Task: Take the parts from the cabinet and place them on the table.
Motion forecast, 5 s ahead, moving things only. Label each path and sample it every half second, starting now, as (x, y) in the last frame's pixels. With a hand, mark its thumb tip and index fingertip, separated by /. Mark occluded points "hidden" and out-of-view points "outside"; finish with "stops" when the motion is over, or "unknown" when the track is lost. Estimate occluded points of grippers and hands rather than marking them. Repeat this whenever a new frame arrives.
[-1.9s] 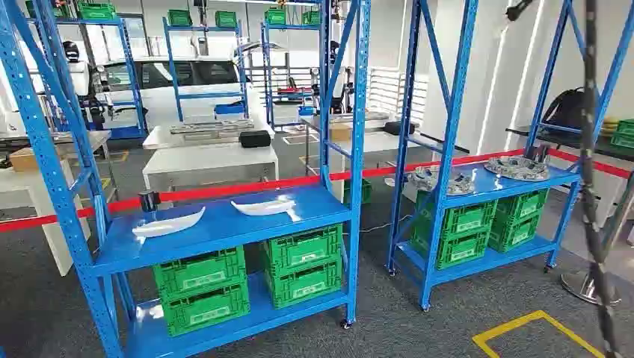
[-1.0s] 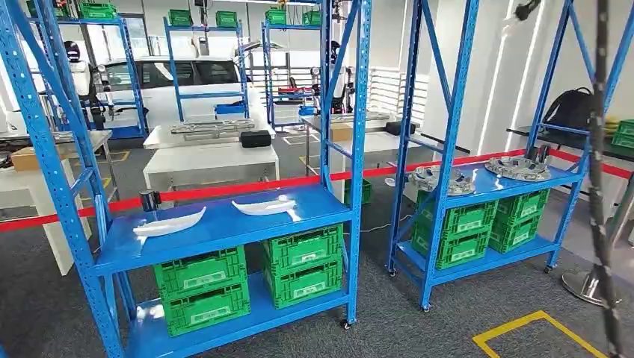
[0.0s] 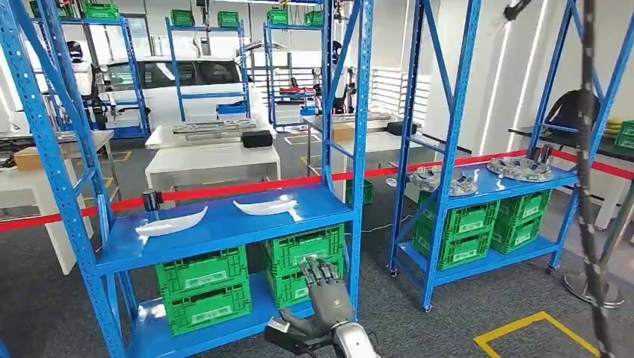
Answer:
right robot hand: (281, 312)/(302, 263) (245, 338)/(247, 280) (247, 340)/(249, 284) (267, 321)/(276, 271) (288, 302)/(304, 258) (308, 283)/(332, 245) (308, 288)/(331, 253) (308, 292)/(331, 257) stops

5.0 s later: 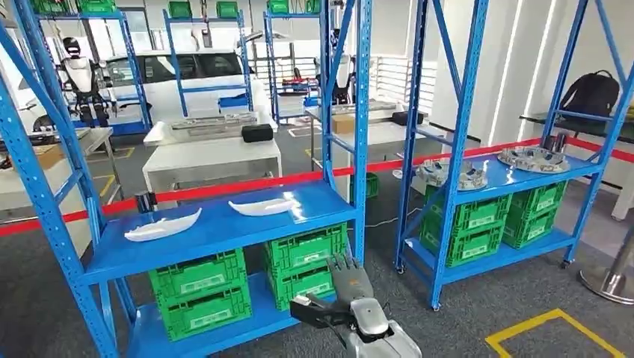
white curved plastic part: (262, 207) (282, 216) (291, 229) (300, 241) (307, 252) (314, 262) (317, 274) (314, 287) (310, 299) (320, 304) (327, 306)
right robot hand: (308, 295)/(330, 259) (313, 299)/(333, 263) (315, 300)/(336, 263) (318, 300)/(339, 262) (322, 294)/(342, 257) (326, 288)/(346, 251) (326, 286)/(346, 249) (322, 290)/(342, 253) (321, 296)/(340, 259) (318, 298)/(337, 260) (318, 306)/(336, 266)

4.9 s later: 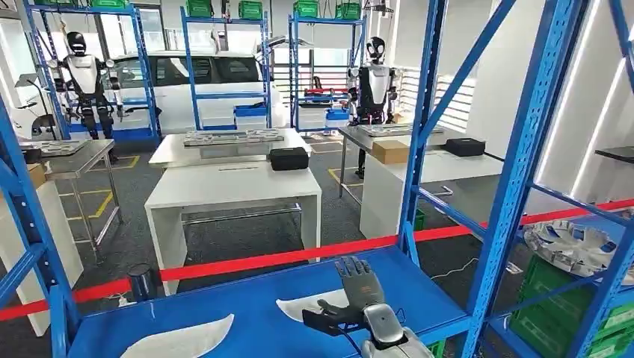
right robot hand: (319, 302)/(337, 262) (315, 323)/(332, 283) (311, 346)/(325, 303) (310, 345)/(324, 302) (310, 348)/(323, 304) (310, 350)/(324, 306) (315, 346)/(331, 303) (323, 336)/(342, 296) (327, 340)/(346, 301) stops

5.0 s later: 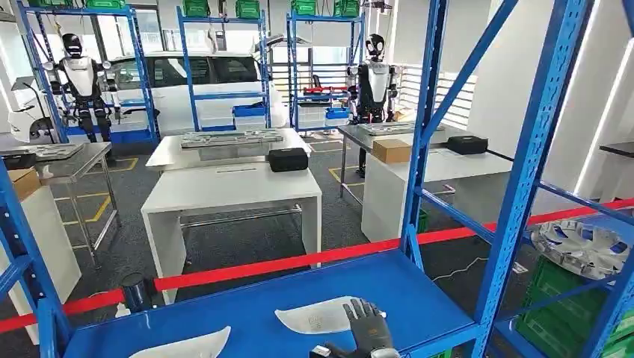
white curved plastic part: (328, 315) (325, 321) (324, 322) (322, 323) (323, 324) (325, 324) (332, 324) (340, 324) (342, 323) (342, 323) (341, 314)
right robot hand: (327, 344)/(345, 305) (332, 352)/(349, 312) (331, 353)/(347, 312) (331, 355)/(346, 312) (331, 356)/(340, 314) (335, 353)/(336, 319) (346, 347)/(340, 331) (349, 348)/(343, 331) (350, 348)/(344, 331) (350, 348)/(344, 331) (349, 339)/(343, 322)

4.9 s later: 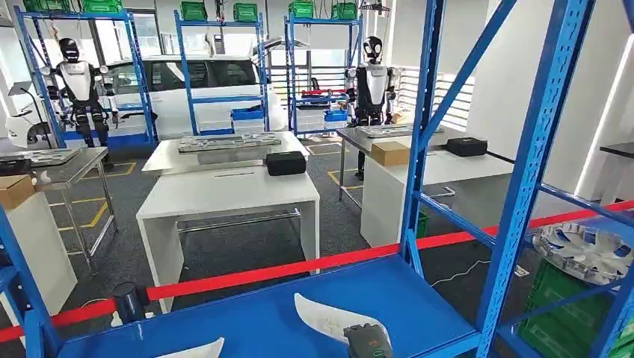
white curved plastic part: (342, 323) (337, 278) (333, 232) (327, 214) (321, 215) (297, 232) (269, 260) (259, 269) (254, 273) (243, 283) (218, 310)
right robot hand: (350, 348)/(344, 331) (346, 304)/(341, 287) (343, 259)/(338, 243) (338, 243)/(334, 227) (333, 246)/(329, 229) (314, 263)/(309, 246) (292, 289)/(288, 274) (284, 298)/(279, 283) (280, 304)/(274, 289) (269, 316)/(265, 301) (249, 342)/(245, 330)

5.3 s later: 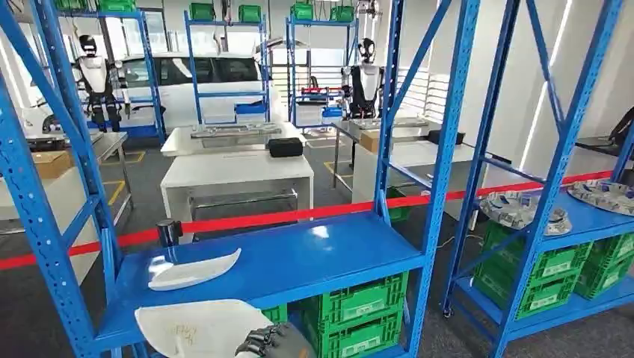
white curved plastic part: (205, 331) (203, 336) (196, 339) (193, 341) (205, 343) (206, 344) (209, 337) (208, 331) (212, 326) (222, 313) (237, 310)
right robot hand: (241, 357)/(236, 352) (243, 357)/(237, 354) (240, 357)/(234, 356) (239, 357)/(234, 355) (247, 357)/(242, 357) (247, 357)/(242, 357) (246, 357)/(240, 356) (242, 357)/(236, 353) (245, 357)/(238, 350) (257, 352)/(247, 338) (269, 349)/(259, 336)

